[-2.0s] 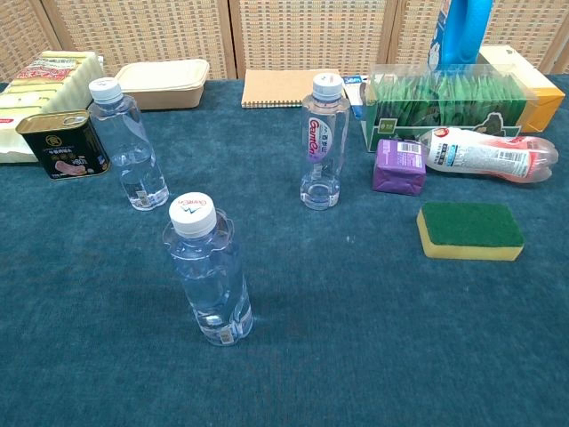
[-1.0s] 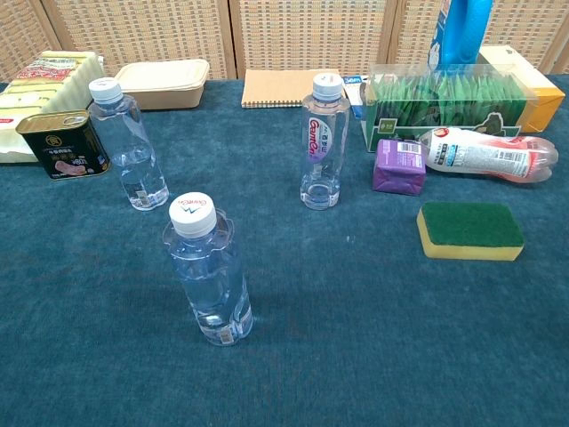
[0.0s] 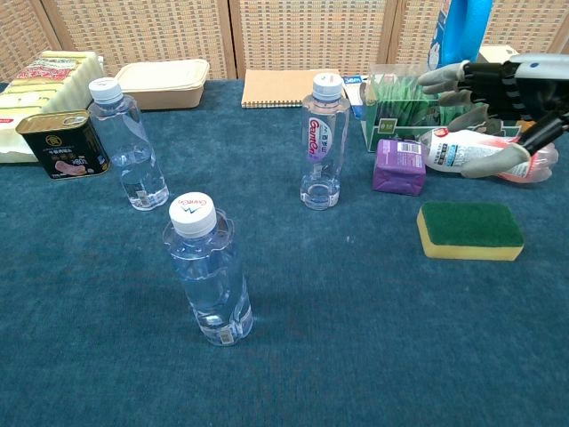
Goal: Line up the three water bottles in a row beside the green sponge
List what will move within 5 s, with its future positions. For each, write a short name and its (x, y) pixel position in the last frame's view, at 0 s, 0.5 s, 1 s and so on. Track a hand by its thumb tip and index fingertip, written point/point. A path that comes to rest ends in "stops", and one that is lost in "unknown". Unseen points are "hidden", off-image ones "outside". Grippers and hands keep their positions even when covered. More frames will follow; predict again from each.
clear water bottle with purple label: (324, 143) (324, 143) (324, 143) (330, 151) (382, 144) (408, 161) (422, 178) (424, 184) stops
right robot hand: (463, 171)/(420, 80) (382, 161)/(358, 84) (324, 153)/(314, 87) (309, 155)/(313, 110) (361, 153)/(358, 98) (389, 173)/(383, 130) (408, 195)/(384, 145) (431, 198)/(391, 113) outside outside outside

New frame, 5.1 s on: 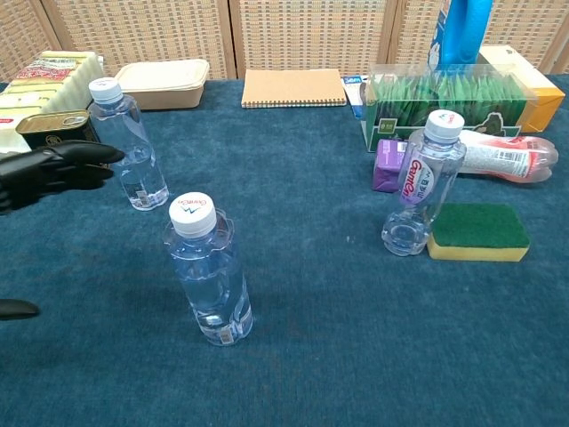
clear water bottle with white cap: (209, 270) (209, 270) (207, 263) (210, 236) (243, 184) (313, 164) (337, 173) (336, 187) stops
left robot hand: (37, 310)/(123, 155) (142, 327)/(210, 179) (200, 306)/(245, 217) (240, 256)/(261, 229) (274, 198)/(284, 181) (343, 175)/(347, 151) (366, 183)/(369, 147) (371, 198)/(376, 121) (366, 182)/(367, 77) (359, 155)/(363, 34) outside

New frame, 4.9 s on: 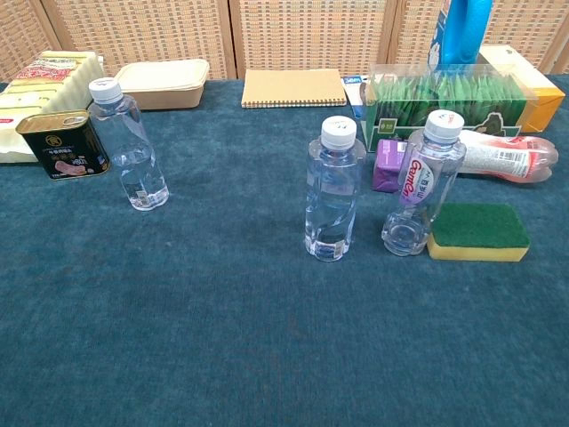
clear water bottle with white cap: (129, 145) (129, 145) (129, 145) (129, 145) (127, 150) (153, 166) (212, 193) (238, 197) (237, 195) (233, 197) (231, 197)
left robot hand: outside (40, 36)/(37, 0) (95, 111)/(89, 39) (131, 140)/(126, 75) (146, 151)/(154, 123) (176, 166)/(195, 160) (238, 199)/(257, 189) (265, 203)/(281, 194) (266, 203)/(279, 176) (267, 213)/(275, 137) (235, 205)/(239, 101)

